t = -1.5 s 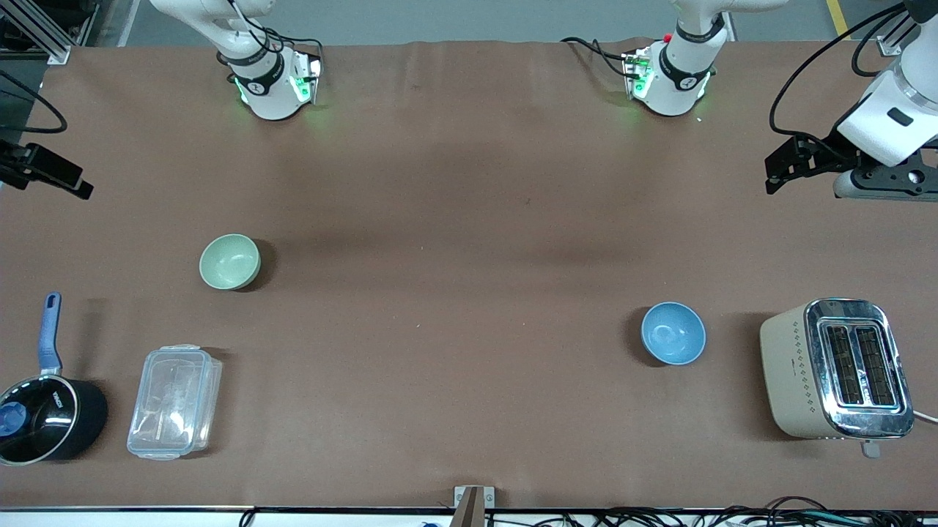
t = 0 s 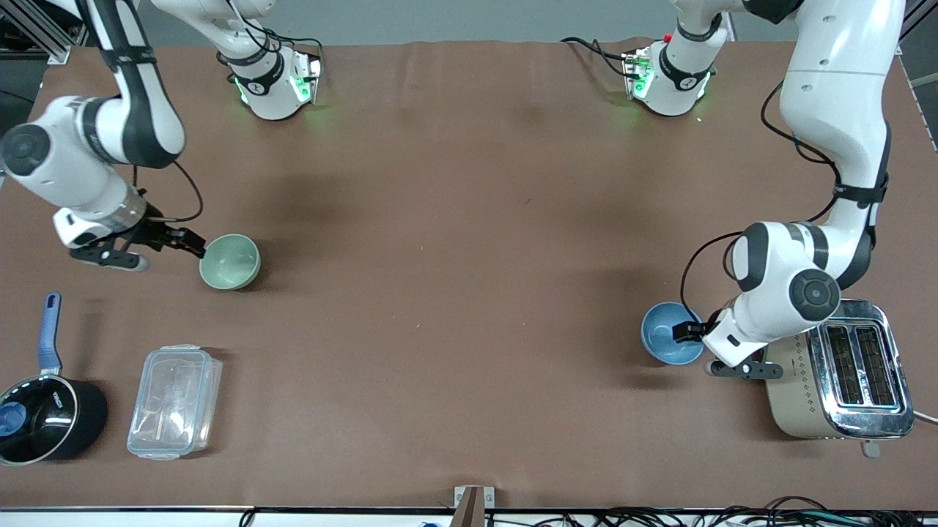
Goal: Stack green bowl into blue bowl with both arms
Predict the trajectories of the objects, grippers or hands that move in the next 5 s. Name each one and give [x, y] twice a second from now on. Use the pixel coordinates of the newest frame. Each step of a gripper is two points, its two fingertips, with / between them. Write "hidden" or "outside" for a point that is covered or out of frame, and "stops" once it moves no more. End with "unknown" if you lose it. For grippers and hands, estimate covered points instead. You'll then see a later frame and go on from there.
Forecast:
green bowl: [230, 262] [231, 261] [232, 260] [245, 260] [279, 261] [333, 260] [427, 254] [459, 259] [461, 266] [458, 276] [456, 278]
blue bowl: [673, 334] [618, 324] [564, 314] [516, 303] [483, 290] [457, 280] [457, 280] [457, 280] [457, 280] [457, 280] hidden
robot's left gripper: [679, 340]/[720, 342] [690, 338]/[707, 339] [641, 337]/[643, 338] [516, 292]/[518, 293] [477, 287]/[483, 287] [498, 307]/[536, 307] [652, 322]/[705, 318] [758, 263]/[822, 263] [793, 202]/[858, 204] [792, 190]/[857, 191] [789, 188]/[854, 189]
robot's right gripper: [160, 248]/[200, 254] [189, 248]/[223, 255] [202, 252]/[225, 257] [210, 258]/[213, 258] [213, 258]/[215, 258] [307, 254]/[309, 254] [408, 244]/[410, 245] [436, 250]/[438, 251] [435, 258]/[437, 259] [434, 263]/[438, 264] [416, 264]/[444, 276]

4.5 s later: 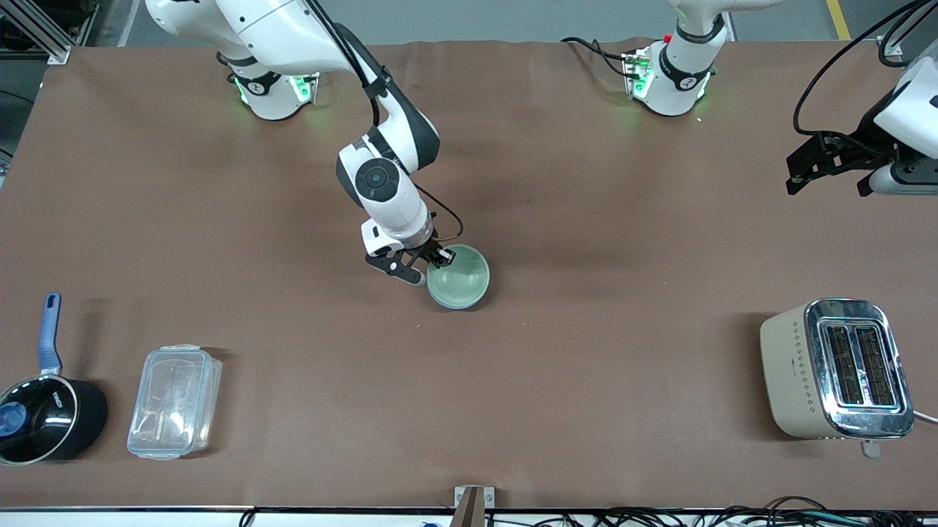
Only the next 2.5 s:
robot's right gripper: [433, 262]/[439, 264] [410, 265]/[440, 279] [282, 262]/[324, 282] [141, 223]/[190, 246] [36, 188]/[92, 204] outside/[46, 178]

